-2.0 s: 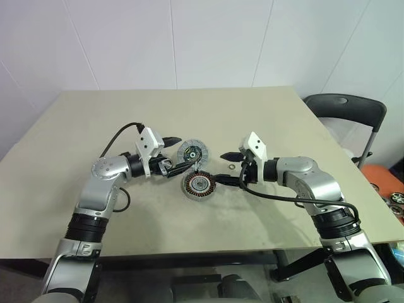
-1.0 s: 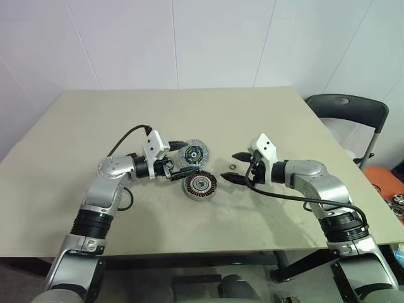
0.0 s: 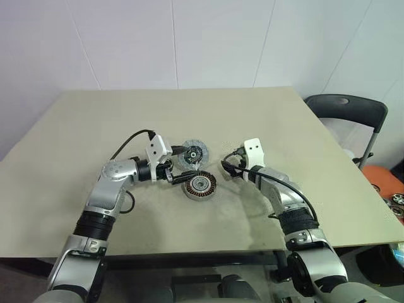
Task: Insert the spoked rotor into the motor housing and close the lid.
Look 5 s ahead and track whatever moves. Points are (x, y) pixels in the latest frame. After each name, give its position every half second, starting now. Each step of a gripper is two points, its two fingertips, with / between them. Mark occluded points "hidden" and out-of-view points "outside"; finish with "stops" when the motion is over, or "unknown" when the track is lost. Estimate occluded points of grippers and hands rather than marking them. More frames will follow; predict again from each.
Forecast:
small metal bearing ring: hidden (232, 167) (215, 155) (198, 169) hidden hidden hidden hidden hidden hidden hidden
left gripper: (189, 149)/(200, 172) (189, 148)/(200, 172) (176, 158)/(185, 182) (162, 164)/(174, 186) (158, 167)/(170, 189) (160, 169)/(172, 190) (162, 169)/(174, 190) (163, 169)/(175, 190) stops
right gripper: (234, 153)/(222, 163) (232, 162)/(225, 170) (215, 153)/(213, 157) (199, 167)/(196, 171) (195, 178)/(192, 183) stops

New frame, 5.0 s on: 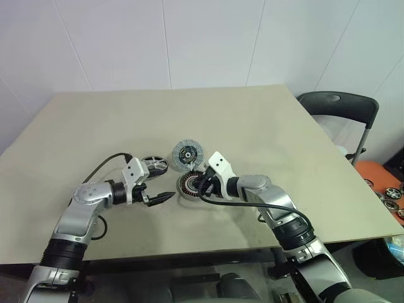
left gripper: (165, 171)/(176, 193) (165, 171)/(176, 193) (165, 172)/(177, 193) (165, 172)/(177, 194) (166, 173)/(177, 194) (166, 173)/(177, 194) (166, 173)/(177, 194) (166, 174)/(177, 196) (167, 175)/(177, 198) (165, 175)/(175, 195) (140, 179)/(154, 186)
right gripper: (195, 179)/(193, 184) (194, 179)/(192, 184) (194, 179)/(191, 184) (192, 180)/(190, 184) (193, 180)/(190, 184) (194, 180)/(191, 184) (194, 180)/(191, 184) (193, 181)/(191, 185) (196, 180)/(194, 184) (197, 179)/(195, 182) (199, 170)/(198, 173)

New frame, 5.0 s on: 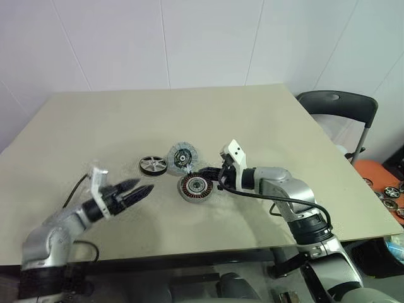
spoked rotor: (153, 165) (154, 165) (156, 165) (156, 165) (154, 165) (155, 165) (156, 165) (157, 164) (157, 156) (160, 137) (191, 172)
left gripper: (140, 179)/(154, 186) (151, 179)/(165, 181) (164, 167)/(179, 183) (167, 167)/(181, 189) (150, 169)/(165, 183) (124, 167)/(140, 166) (152, 159)/(155, 162) (154, 160)/(156, 162) (154, 158)/(156, 160) (156, 142)/(157, 145) (184, 177)/(185, 180)
right gripper: (199, 170)/(198, 173) (197, 180)/(195, 183) (196, 182)/(193, 186) (197, 178)/(195, 183) (199, 178)/(197, 182) (207, 169)/(204, 172) (216, 162)/(215, 164) (217, 163)/(216, 166) (219, 167)/(218, 170) (224, 176)/(223, 178) (226, 186)/(225, 189)

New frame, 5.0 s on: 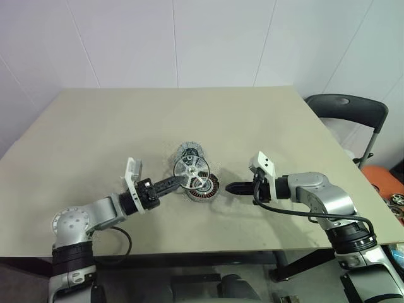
spoked rotor: (191, 172) (198, 182) (205, 181) (205, 182) (203, 182) (200, 184) (201, 188) (204, 190) stops
round grey motor lid: (190, 157) (190, 157) (190, 157) (189, 157) (189, 157) (192, 157) (200, 158) (204, 159) stops
left gripper: (184, 177)/(185, 180) (192, 186)/(193, 189) (201, 183)/(201, 186) (201, 184)/(201, 187) (200, 183)/(201, 186) (196, 182)/(198, 187) (177, 179)/(186, 186) (192, 152)/(195, 155) (192, 156)/(194, 159) (191, 160)/(193, 163) (185, 178)/(187, 180)
right gripper: (226, 186)/(225, 189) (226, 186)/(225, 189) (224, 190)/(223, 193) (224, 190)/(223, 193) (225, 190)/(224, 193) (226, 191)/(225, 193) (225, 191)/(224, 193) (224, 191)/(223, 193) (221, 190)/(219, 192) (217, 189)/(216, 191) (212, 192)/(211, 197)

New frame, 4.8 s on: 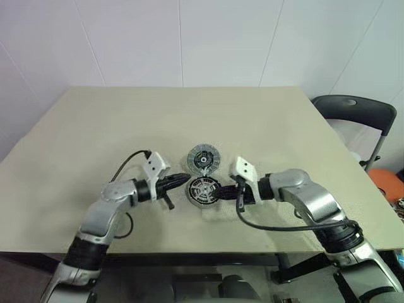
spoked rotor: (205, 191) (205, 191) (205, 191) (204, 191) (204, 191) (199, 187) (194, 186) (193, 187) (192, 187) (190, 187) hidden
motor housing with copper coils: (205, 193) (205, 193) (205, 193) (204, 193) (204, 194) (199, 190) (194, 188) (193, 189) stops
round grey motor lid: (204, 160) (204, 160) (204, 160) (212, 163) (226, 170) (229, 172) (223, 171) (220, 171) (219, 171) (208, 171) (193, 185)
left gripper: (189, 175)/(191, 177) (178, 182)/(180, 184) (166, 189)/(168, 191) (165, 189)/(167, 191) (168, 187)/(169, 189) stops
right gripper: (211, 192)/(210, 195) (215, 192)/(213, 199) (219, 192)/(216, 204) (219, 188)/(215, 206) (216, 185)/(209, 204) (208, 183)/(199, 205) (193, 156)/(185, 174) (218, 128)/(212, 138) (239, 151)/(235, 155) (216, 167)/(215, 170) (197, 180)/(195, 182)

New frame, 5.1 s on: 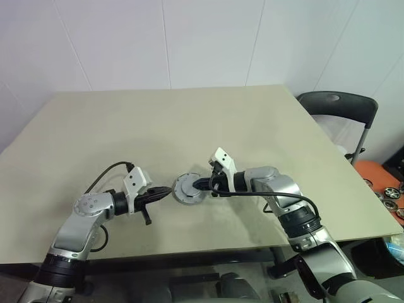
right gripper: (194, 182)/(192, 185) (200, 176)/(192, 187) (199, 175)/(188, 192) (193, 175)/(184, 193) (187, 175)/(180, 193) (185, 174)/(178, 192) (186, 173)/(178, 190) (187, 171)/(179, 188) (188, 171)/(180, 188) (188, 173)/(181, 191) (188, 174)/(181, 193)

